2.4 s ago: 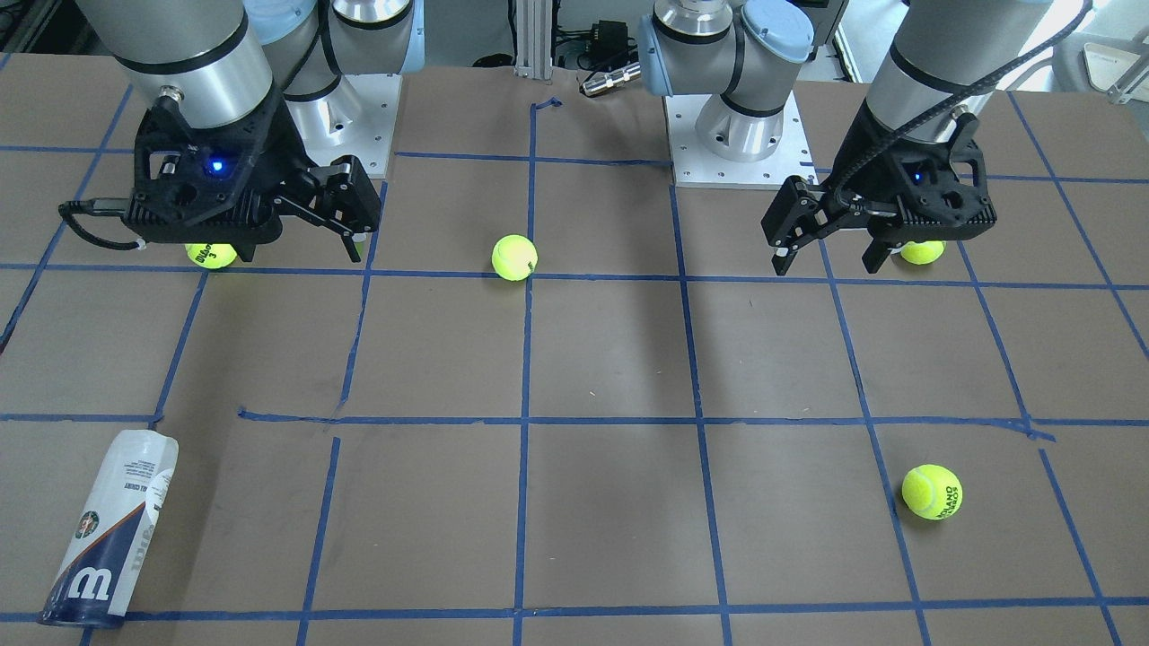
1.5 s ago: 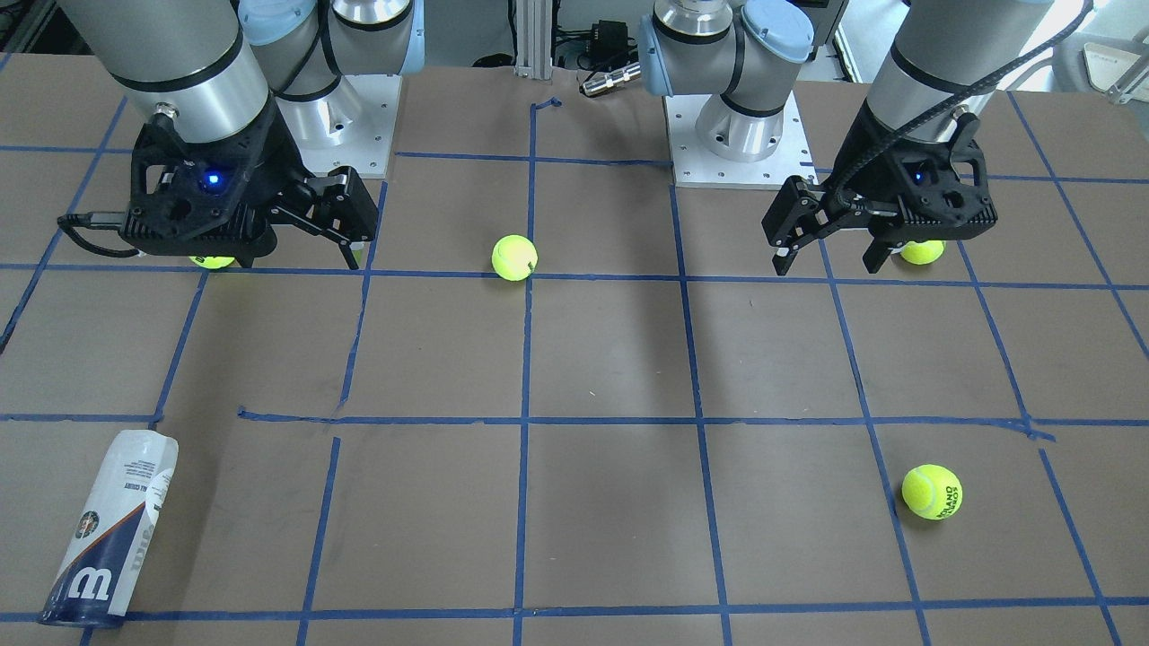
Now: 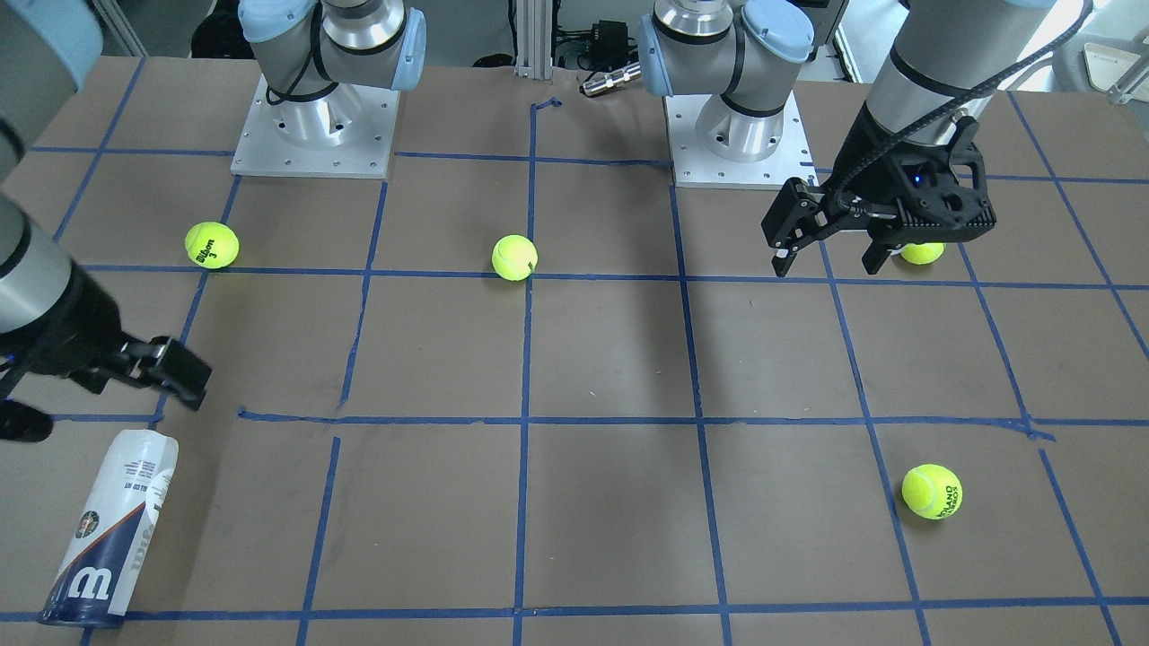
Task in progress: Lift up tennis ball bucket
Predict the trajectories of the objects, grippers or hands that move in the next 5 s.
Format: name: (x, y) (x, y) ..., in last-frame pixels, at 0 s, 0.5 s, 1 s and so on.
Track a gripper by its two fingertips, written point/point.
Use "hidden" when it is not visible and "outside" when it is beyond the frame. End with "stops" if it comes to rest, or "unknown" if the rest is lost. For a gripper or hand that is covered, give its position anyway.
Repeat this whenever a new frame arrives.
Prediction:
white and blue tennis ball can: (111, 528) (111, 528) (111, 528) (111, 528) (110, 528) (110, 529) (125, 525) (144, 520) (259, 512) (354, 486) (449, 459)
robot's left gripper: (862, 269)/(780, 272) (862, 269)/(780, 272) (862, 269)/(780, 272) (863, 268)/(781, 271) (864, 268)/(782, 271) (864, 268)/(782, 271) (864, 268)/(782, 271) (864, 267)/(782, 270) (867, 264)/(784, 268) (890, 259)/(808, 263) (941, 255)/(860, 263)
robot's right gripper: (197, 402)/(107, 387) (144, 523)/(67, 502) (142, 558)/(66, 538) (134, 557)/(58, 540) (142, 554)/(69, 539) (144, 554)/(74, 542) (140, 549)/(81, 544) (181, 536)/(119, 542) (289, 514)/(230, 541) (403, 478)/(356, 519) (477, 452)/(447, 502)

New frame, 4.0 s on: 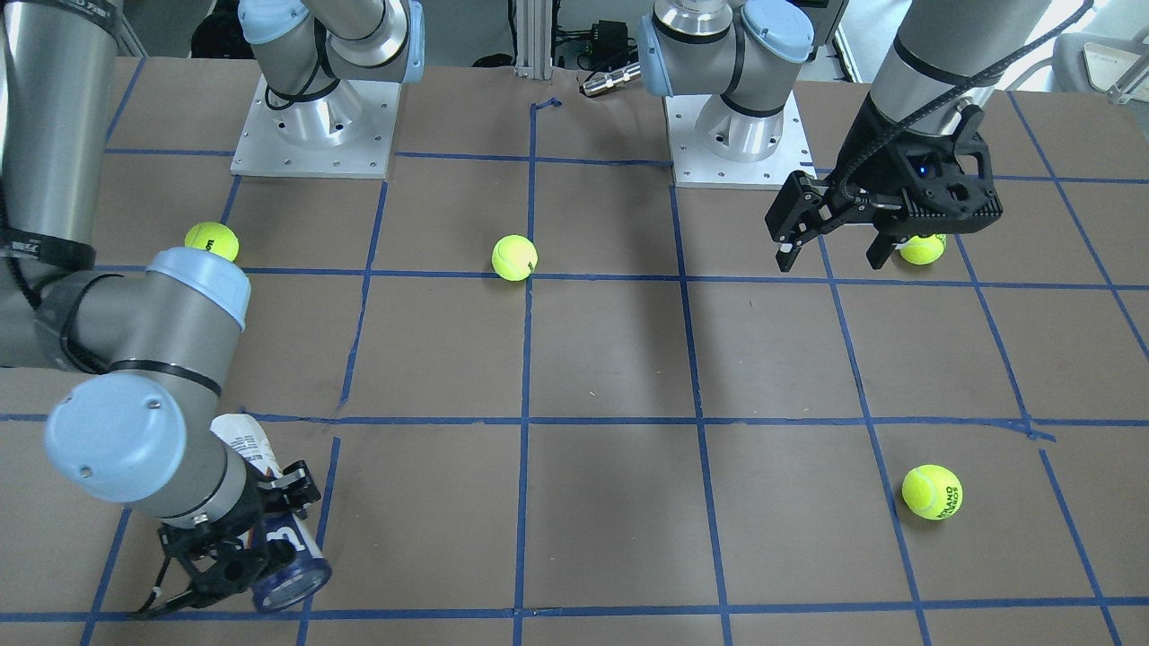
white and blue tennis ball can: (267, 511) (362, 484) (456, 457) (536, 435) (565, 428) (594, 422) (613, 419) (618, 420) stops
robot's left gripper: (867, 264)/(784, 267) (894, 258)/(811, 262) (945, 255)/(864, 263) (981, 255)/(903, 268) (993, 257)/(916, 272) (993, 259)/(917, 273) (990, 260)/(914, 274) (988, 261)/(911, 275) (974, 264)/(899, 275) (958, 268)/(884, 276) (875, 308)/(811, 300)
robot's right gripper: (298, 512)/(240, 540) (409, 476)/(363, 517) (484, 449)/(456, 499) (574, 407)/(567, 457) (620, 389)/(624, 436) (627, 388)/(633, 437) (629, 394)/(636, 446) (628, 389)/(635, 448) (628, 379)/(636, 439) (569, 353)/(565, 421) (451, 348)/(410, 424)

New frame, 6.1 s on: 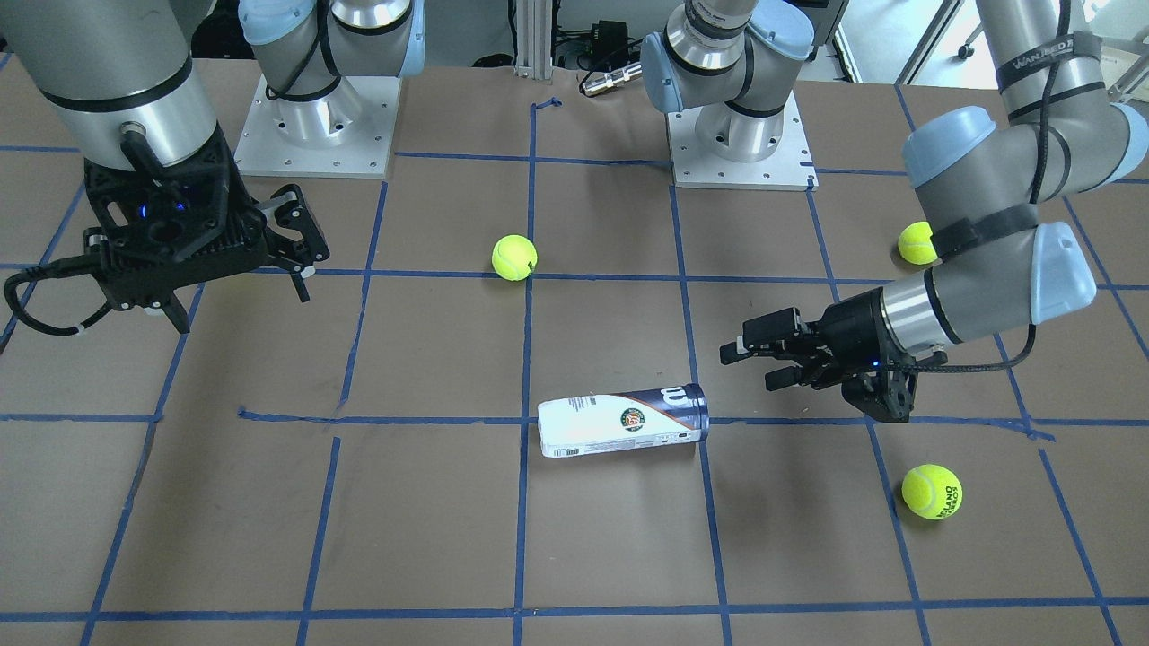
white and blue tennis ball can: (623, 422) (623, 422) (623, 422) (623, 422) (623, 422) (624, 423) (626, 427) (628, 430) (635, 447) (628, 462) (632, 461)
robot's left gripper: (761, 382)/(720, 358) (723, 396)/(691, 377) (702, 395)/(675, 379) (699, 400)/(672, 384) (692, 405)/(668, 390) (683, 403)/(663, 392) (672, 401)/(669, 400) (676, 410)/(676, 410) (674, 435)/(674, 435) (660, 449)/(660, 449) (662, 463)/(662, 463)
robot's right gripper: (302, 295)/(193, 323) (302, 290)/(196, 290) (303, 297)/(203, 285) (303, 298)/(203, 286) (303, 308)/(204, 296) stops

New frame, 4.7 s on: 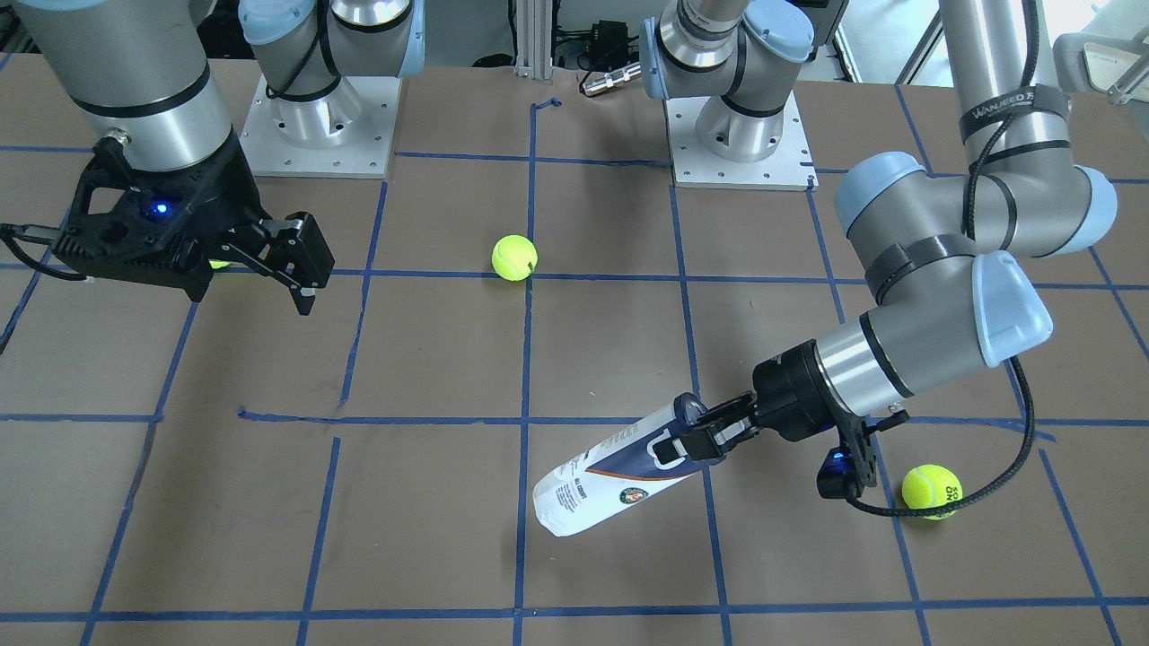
white and blue tennis ball can: (621, 468) (641, 455) (661, 443) (676, 438) (686, 443) (696, 447) stops
robot's left gripper: (658, 454)/(658, 454) (666, 457)/(666, 457) (665, 415)/(665, 415) (682, 416)/(682, 416) (680, 429)/(680, 429) (679, 434)/(672, 434) (714, 427)/(636, 426) (718, 408)/(636, 407) (759, 347)/(671, 346) (863, 302)/(772, 302) (871, 256)/(783, 253)

